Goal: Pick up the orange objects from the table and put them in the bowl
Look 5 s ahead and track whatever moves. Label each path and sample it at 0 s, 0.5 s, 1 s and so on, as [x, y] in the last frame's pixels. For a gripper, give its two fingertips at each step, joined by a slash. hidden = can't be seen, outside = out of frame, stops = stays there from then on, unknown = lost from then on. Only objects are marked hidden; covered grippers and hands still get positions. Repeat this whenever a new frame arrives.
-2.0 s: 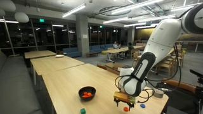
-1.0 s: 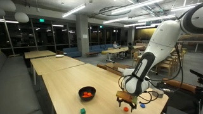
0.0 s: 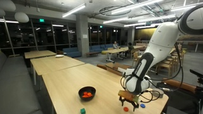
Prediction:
orange ring: [126, 109] [126, 109] [126, 109] [126, 109] [126, 109] [125, 109] [123, 108] [118, 101] [111, 92] [103, 87] [97, 87]
gripper: [133, 111]/[123, 106] [134, 110]/[123, 106] [132, 110]/[121, 107] [130, 111]/[120, 107] [129, 110]/[119, 106] [128, 109]/[120, 106] [126, 108]/[121, 106] [122, 103]/[118, 101] [112, 90]/[108, 90] [105, 86]/[101, 86] [98, 86]/[95, 86]

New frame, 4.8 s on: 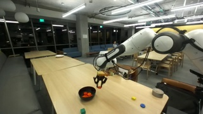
orange ring: [99, 87] [94, 87] [90, 90] [89, 94] stops
gripper: [101, 87]/[98, 87] [95, 86]/[91, 86] [92, 89]/[88, 89] [97, 86]/[89, 88] [101, 74]/[93, 76] [107, 69]/[99, 70] [117, 71]/[108, 72] [126, 80]/[118, 82] [132, 81]/[126, 85] [133, 82]/[127, 86] [134, 80]/[129, 84]

